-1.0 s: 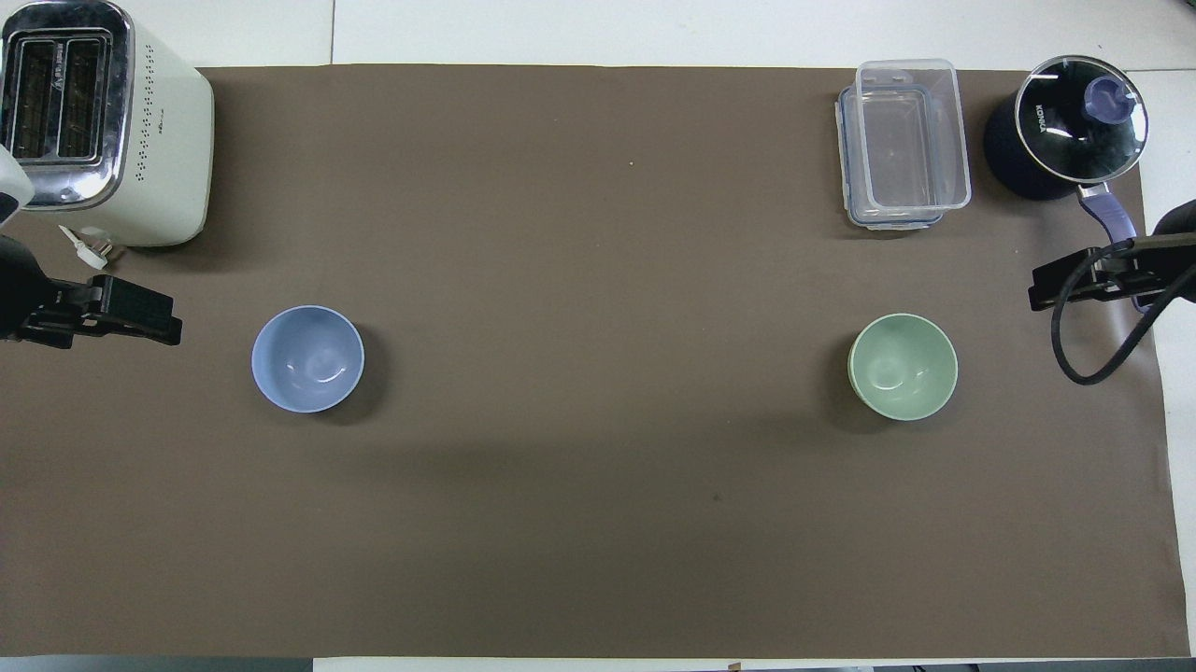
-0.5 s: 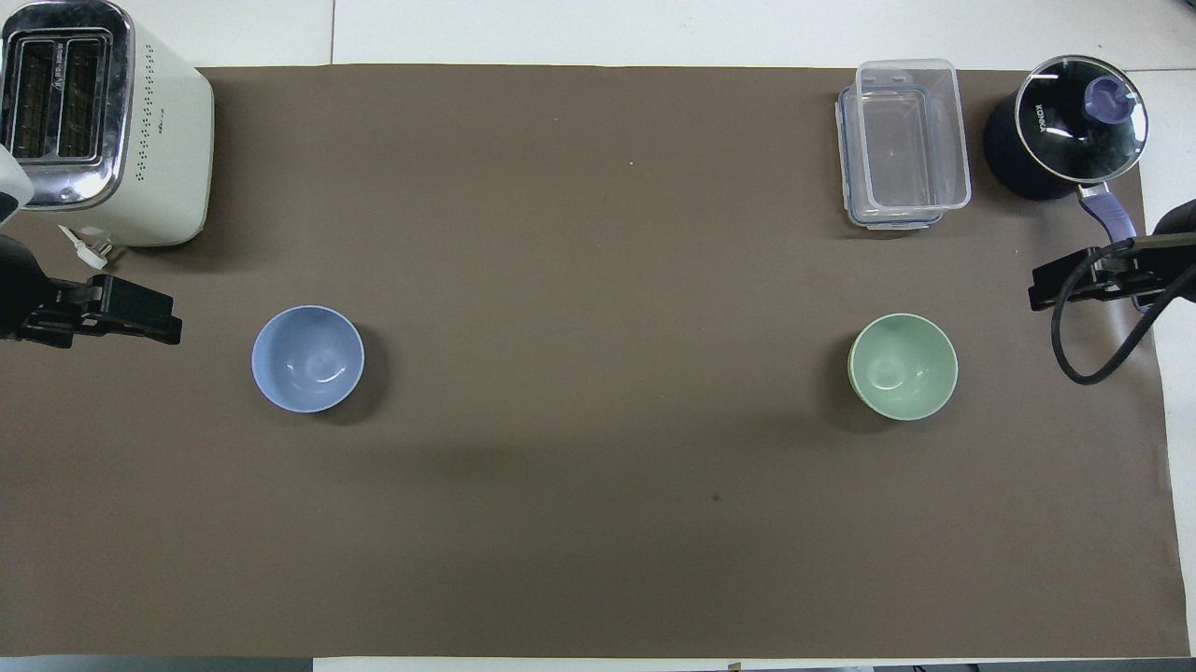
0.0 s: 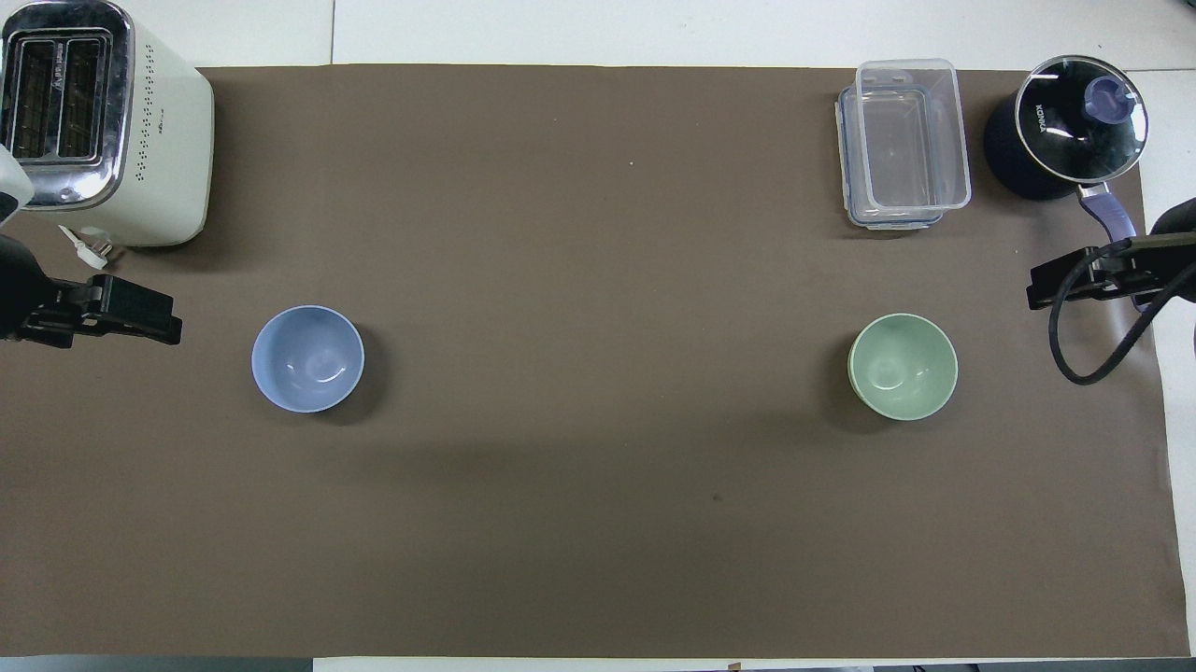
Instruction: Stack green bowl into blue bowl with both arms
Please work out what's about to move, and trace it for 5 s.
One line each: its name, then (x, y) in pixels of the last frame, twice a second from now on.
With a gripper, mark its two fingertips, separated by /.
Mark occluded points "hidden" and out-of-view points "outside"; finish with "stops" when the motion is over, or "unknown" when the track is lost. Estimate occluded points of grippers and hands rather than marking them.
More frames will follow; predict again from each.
blue bowl: (308, 358) (308, 358) (308, 358) (308, 358) (309, 359) (315, 363) (325, 341) (565, 382) (613, 399) stops
green bowl: (903, 366) (903, 366) (903, 366) (906, 363) (937, 338) (971, 328) (970, 328) (970, 329) (970, 329) (940, 316) (748, 325)
left gripper: (179, 342)/(181, 321) (239, 364)/(242, 344) (274, 374)/(278, 357) (284, 375)/(288, 358) (282, 371)/(286, 357) (281, 361)/(284, 347) (287, 335)/(291, 319) (553, 380)/(556, 365) (607, 397)/(611, 384) (492, 321)/(494, 299) (284, 320)/(286, 298)
right gripper: (1028, 287)/(1032, 310) (952, 318)/(954, 337) (916, 338)/(919, 355) (929, 341)/(931, 357) (977, 311)/(980, 330) (1012, 307)/(1016, 327) (1011, 306)/(1015, 328) (1011, 306)/(1015, 329) (1011, 306)/(1015, 329) (981, 296)/(985, 316) (776, 304)/(779, 322)

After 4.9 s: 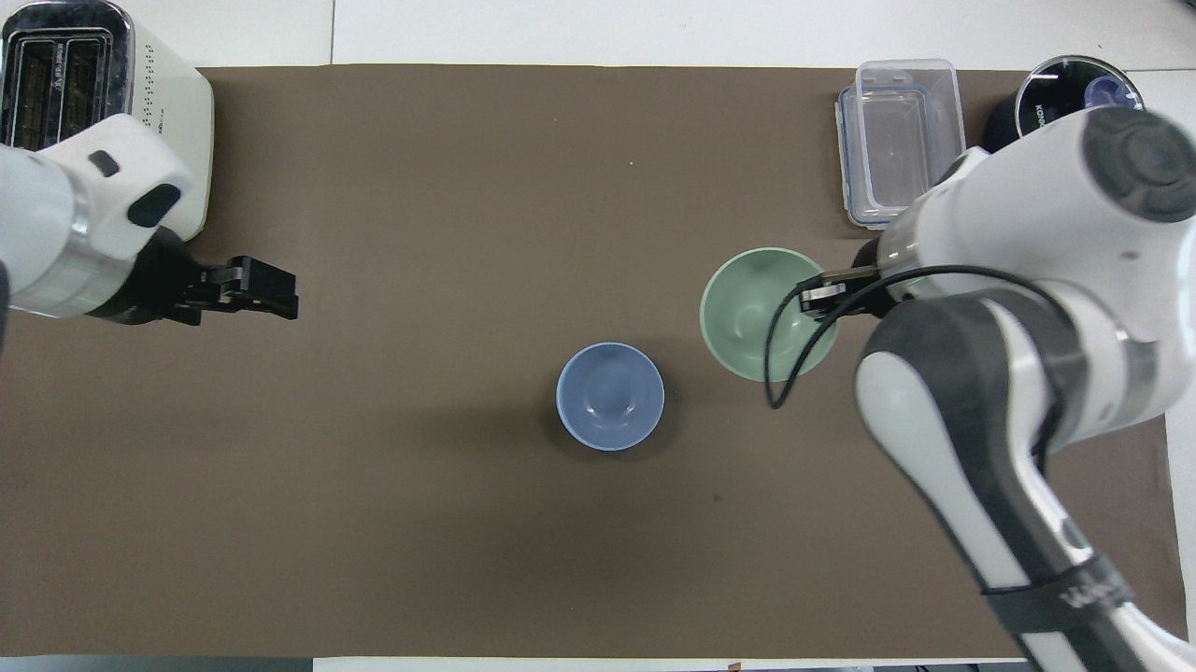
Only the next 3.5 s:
green bowl: (768, 315) (631, 383) (616, 389) stops
left gripper: (295, 317)/(297, 295) (217, 337)/(221, 316) (179, 357)/(183, 335) (168, 360)/(172, 337) stops
right gripper: (798, 293)/(802, 312) (647, 368)/(649, 383) (632, 377)/(634, 392) (630, 381)/(632, 397) (656, 355)/(658, 374) (815, 274)/(820, 299) (954, 263)/(957, 286) (996, 291)/(998, 314)

